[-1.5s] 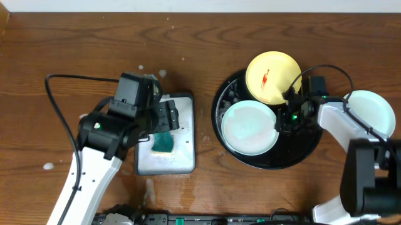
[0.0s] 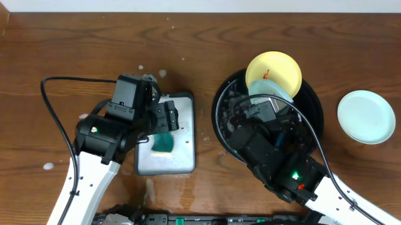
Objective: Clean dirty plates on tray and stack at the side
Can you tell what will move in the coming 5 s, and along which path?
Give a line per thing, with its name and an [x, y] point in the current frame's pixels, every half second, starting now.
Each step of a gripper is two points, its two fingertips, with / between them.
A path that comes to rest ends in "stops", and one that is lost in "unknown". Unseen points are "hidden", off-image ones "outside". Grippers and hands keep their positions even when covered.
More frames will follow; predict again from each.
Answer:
light green plate: [270, 97] [271, 97] [271, 97] [272, 97] [268, 104] [333, 105] [361, 108] [364, 111] [367, 115] stops
yellow plate: [274, 77] [274, 77] [274, 77] [274, 77] [274, 77] [274, 77] [274, 77] [274, 77] [274, 77] [271, 85] [266, 114]
robot's right gripper: [293, 104]/[293, 104] [294, 104]/[294, 104] [294, 104]/[294, 104] [294, 104]/[294, 104] [294, 104]/[294, 104] [364, 114]/[364, 114] [385, 135]/[385, 135] [360, 95]/[369, 103] [296, 81]/[311, 82] [297, 86]/[297, 86] [296, 114]/[296, 114]

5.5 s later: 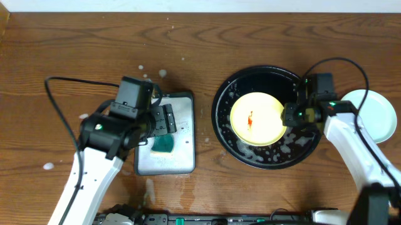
yellow plate: [259, 119] [259, 119] [259, 119] [259, 119] [259, 119] [259, 119] [259, 119] [254, 120] [250, 121] [246, 122] [246, 122]
green sponge: [163, 137] [163, 137] [163, 139] [163, 142] [164, 139] [172, 125] [180, 111] [197, 114] [213, 117] [230, 121] [230, 120]
robot's left gripper: [145, 122]/[173, 117] [158, 134]/[171, 131] [152, 139]/[170, 135] [157, 149]/[169, 146] [157, 138]/[174, 133] [162, 141]/[164, 141] [180, 109]/[182, 108] [233, 107]/[234, 107] [245, 125]/[246, 125] [222, 121]/[223, 121] [252, 118]/[254, 118]
robot's right gripper: [283, 115]/[293, 117] [282, 114]/[293, 115] [282, 116]/[292, 117] [282, 116]/[291, 117] [282, 116]/[291, 117] [285, 115]/[295, 115] [288, 114]/[296, 115] [282, 119]/[282, 119] [277, 123]/[277, 123] [272, 125]/[272, 125] [273, 125]/[273, 125]

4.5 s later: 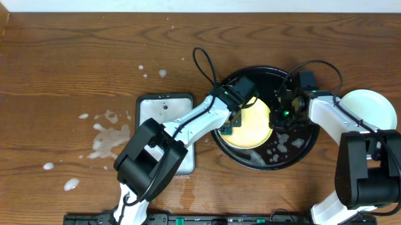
yellow plate: [246, 122] [246, 122] [246, 122] [246, 121] [246, 122] [246, 123] [246, 124] [246, 124] [249, 123] [261, 118] [267, 110]
green sponge: [230, 121] [230, 120] [230, 119] [230, 118] [229, 119] [228, 120] [213, 112] [169, 121] [165, 137] stops
robot's left gripper: [222, 121]/[223, 121] [252, 118]/[254, 118] [251, 131]/[253, 131] [222, 117]/[223, 117] [248, 117]/[250, 117] [238, 128]/[240, 129] [215, 105]/[217, 105] [165, 120]/[168, 119] [157, 126]/[171, 123] [149, 121]/[175, 116] [149, 121]/[175, 116]
robot's right gripper: [272, 125]/[272, 125] [273, 125]/[273, 125] [273, 125]/[273, 125] [271, 126]/[271, 126] [272, 126]/[272, 126] [273, 125]/[273, 125] [278, 124]/[278, 124] [278, 116]/[283, 117] [271, 121]/[271, 121] [291, 112]/[291, 112] [295, 107]/[295, 107]

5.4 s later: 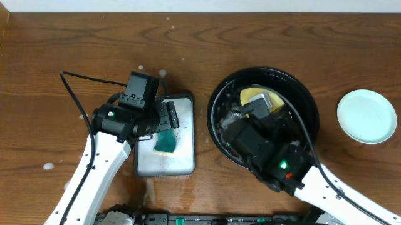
yellow plate: [262, 104] [263, 102] [263, 102] [269, 101] [296, 96] [327, 95] [365, 108] [368, 116] stops
robot's right gripper: [285, 107]/[285, 107] [284, 106]/[284, 106] [284, 106]/[284, 106] [284, 106]/[284, 106] [295, 102]/[295, 102] [369, 104]/[369, 104] [383, 121]/[390, 133] [332, 83]/[354, 93] [288, 129]/[318, 122] [281, 143]/[314, 130] [276, 137]/[309, 124]

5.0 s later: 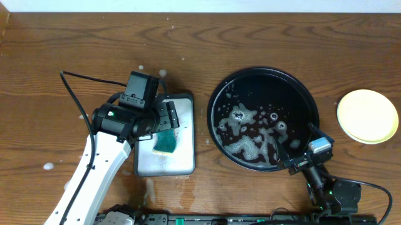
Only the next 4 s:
robot's left gripper: [149, 121]/[175, 116] [149, 121]/[175, 115] [123, 135]/[155, 126] [100, 125]/[136, 122] [107, 126]/[141, 124] [110, 128]/[143, 127] stops

